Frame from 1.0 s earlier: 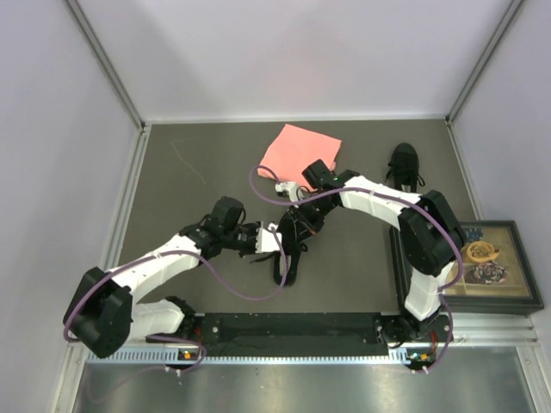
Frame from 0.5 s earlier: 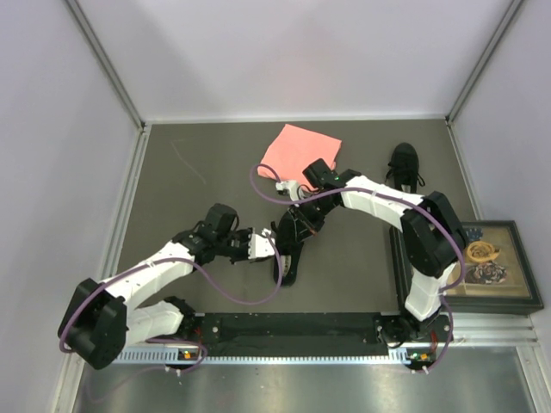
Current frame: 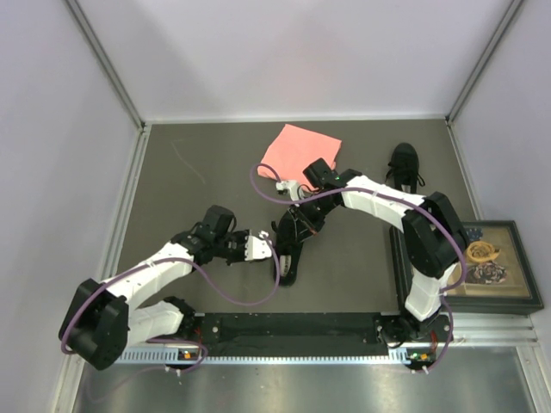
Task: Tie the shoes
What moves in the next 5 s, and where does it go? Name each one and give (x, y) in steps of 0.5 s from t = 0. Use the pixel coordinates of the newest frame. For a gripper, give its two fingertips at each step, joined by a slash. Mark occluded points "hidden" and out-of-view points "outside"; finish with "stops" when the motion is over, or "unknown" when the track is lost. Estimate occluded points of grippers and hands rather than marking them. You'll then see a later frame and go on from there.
robot's left gripper: (254, 252)/(254, 252) (250, 258)/(250, 258) (256, 248)/(257, 260) (256, 229)/(263, 237) (259, 222)/(267, 223) (263, 229)/(272, 228) (275, 232)/(283, 230) (285, 226)/(285, 226) (274, 225)/(274, 225) (267, 225)/(267, 225) (267, 229)/(267, 229)
robot's right gripper: (297, 241)/(297, 241) (297, 242)/(297, 242) (296, 228)/(300, 223) (295, 238)/(301, 236) (293, 243)/(298, 242) (296, 244)/(296, 244) (297, 246)/(297, 246) (298, 246)/(298, 246) (307, 243)/(307, 243) (309, 241)/(309, 241) (308, 237)/(308, 237)

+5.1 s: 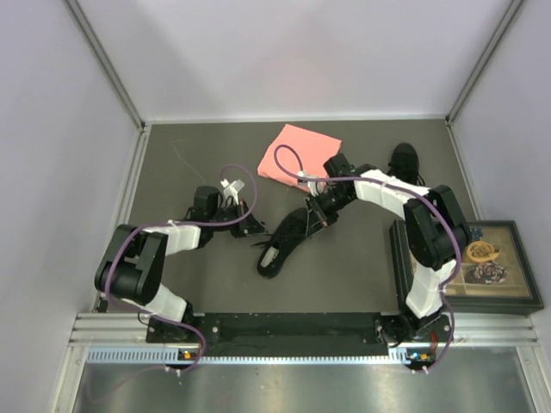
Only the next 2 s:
robot's left gripper: (267, 230)/(267, 230) (278, 239)/(278, 239) (281, 235)/(281, 235) (275, 232)/(283, 233) (231, 175)/(251, 179)
robot's right gripper: (308, 236)/(308, 236) (308, 225)/(308, 225) (313, 227)/(313, 227) (311, 237)/(319, 233) (329, 215)/(345, 204)

